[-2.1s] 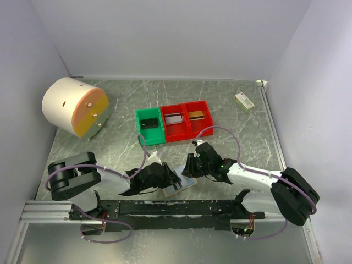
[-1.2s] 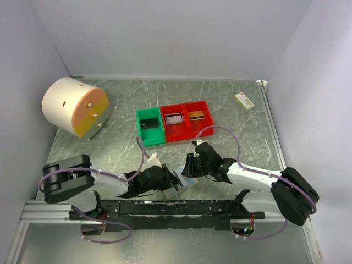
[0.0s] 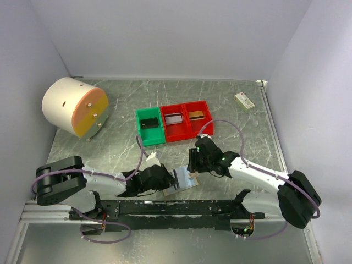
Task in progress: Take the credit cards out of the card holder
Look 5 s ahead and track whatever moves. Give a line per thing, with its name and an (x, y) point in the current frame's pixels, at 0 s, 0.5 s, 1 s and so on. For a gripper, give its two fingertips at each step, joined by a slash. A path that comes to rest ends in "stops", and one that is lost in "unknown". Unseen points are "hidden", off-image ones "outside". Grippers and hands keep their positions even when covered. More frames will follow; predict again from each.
grey card with black stripe: (179, 179) (179, 179) (179, 179) (179, 179) (178, 179) (178, 179) (171, 177) (168, 170) (167, 162) (163, 163) (169, 162)
robot's left gripper: (176, 181)/(177, 181) (175, 182)/(177, 181) (175, 182)/(177, 181) (176, 181)/(176, 181) (174, 182)/(176, 181) (177, 180)/(177, 180) (169, 178)/(169, 178) (165, 175)/(165, 175) (165, 156)/(165, 156) (161, 165)/(161, 165) (168, 165)/(168, 165)
robot's right gripper: (188, 169)/(197, 168) (189, 178)/(195, 178) (181, 175)/(185, 174) (184, 179)/(186, 179) (184, 179)/(186, 178) (183, 179)/(185, 178) (182, 173)/(185, 173) (180, 162)/(189, 159) (188, 151)/(195, 151) (183, 154)/(186, 152) (176, 161)/(177, 159)

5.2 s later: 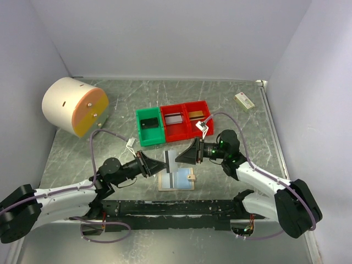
grey card with black stripe: (171, 161) (169, 161) (170, 160) (170, 159) (170, 158) (170, 156) (183, 131) hidden hidden hidden hidden
robot's left gripper: (168, 165)/(168, 165) (165, 164)/(165, 164) (166, 163)/(166, 163) (165, 162)/(165, 162) (166, 162)/(166, 162) (166, 162)/(166, 163) (150, 164)/(161, 160) (142, 170)/(155, 165) (133, 152)/(150, 150) (109, 134)/(127, 131) (103, 133)/(122, 130)
robot's right gripper: (175, 160)/(176, 158) (174, 161)/(175, 160) (174, 160)/(174, 159) (172, 162)/(172, 161) (171, 160)/(171, 160) (171, 158)/(171, 158) (183, 132)/(183, 132) (184, 129)/(185, 128) (189, 121)/(190, 121) (187, 118)/(187, 117) (182, 123)/(182, 122)

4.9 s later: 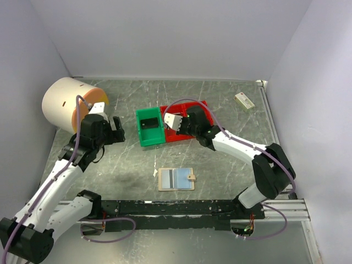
robot's left gripper: (104, 133)/(123, 131) (100, 134)/(119, 131) (99, 135)/(118, 131) (99, 135)/(118, 132) (99, 135)/(118, 132) (99, 135)/(118, 132) (100, 135)/(119, 132) (101, 136)/(120, 133) (105, 138)/(124, 136) (108, 139)/(127, 138) (112, 140)/(130, 140)
robot's right gripper: (182, 123)/(182, 123) (175, 114)/(175, 114) (176, 116)/(176, 116) (175, 115)/(175, 115) (174, 118)/(175, 114) (172, 121)/(174, 114) (172, 118)/(175, 110) (172, 101)/(190, 95) (165, 129)/(181, 128) (166, 144)/(175, 144) (164, 160)/(170, 161)

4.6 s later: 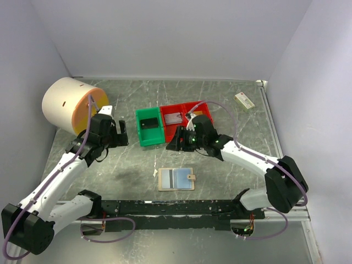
robot's left gripper: (109, 139)/(127, 138) (112, 140)/(130, 140) (113, 140)/(131, 140) (114, 141)/(131, 141) (116, 143)/(133, 143) (150, 157)/(160, 158) (157, 172)/(165, 172) (157, 177)/(160, 177) stops
robot's right gripper: (167, 148)/(175, 148) (165, 161)/(172, 161) (163, 157)/(170, 158) (163, 169)/(171, 169) (167, 177)/(174, 176) (166, 175)/(170, 175) (166, 175)/(170, 175) (167, 176)/(169, 176) (167, 175)/(169, 176) (169, 176)/(169, 176) (171, 173)/(171, 173)

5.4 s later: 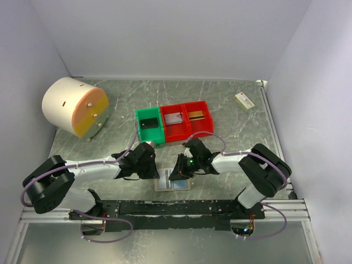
robot's left gripper: (157, 177)/(159, 177) (157, 177)/(159, 177) (157, 177)/(158, 177) (157, 177)/(158, 177) (156, 171)/(163, 170) (164, 182)/(168, 182) (165, 182)/(168, 182) (161, 182)/(163, 182) stops

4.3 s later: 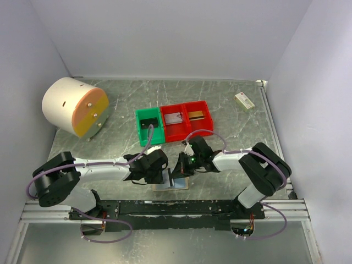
grey card with black stripe: (168, 178) (168, 177) (169, 177) (175, 171) (180, 155) (176, 154) (189, 135) (203, 116) (207, 100) (198, 94) hidden
robot's left gripper: (161, 182)/(163, 182) (161, 182)/(163, 182) (161, 182)/(163, 182) (159, 182)/(161, 182) (147, 172)/(159, 171) (124, 144)/(140, 142) (98, 139)/(116, 135) (96, 139)/(115, 134) stops
robot's right gripper: (170, 177)/(171, 177) (167, 178)/(169, 179) (167, 178)/(169, 179) (175, 172)/(175, 173) (181, 156)/(181, 156) (177, 155)/(177, 155) (174, 143)/(174, 143) (191, 116)/(192, 115) (213, 100)/(213, 100) (188, 99)/(189, 98) (183, 109)/(183, 109)

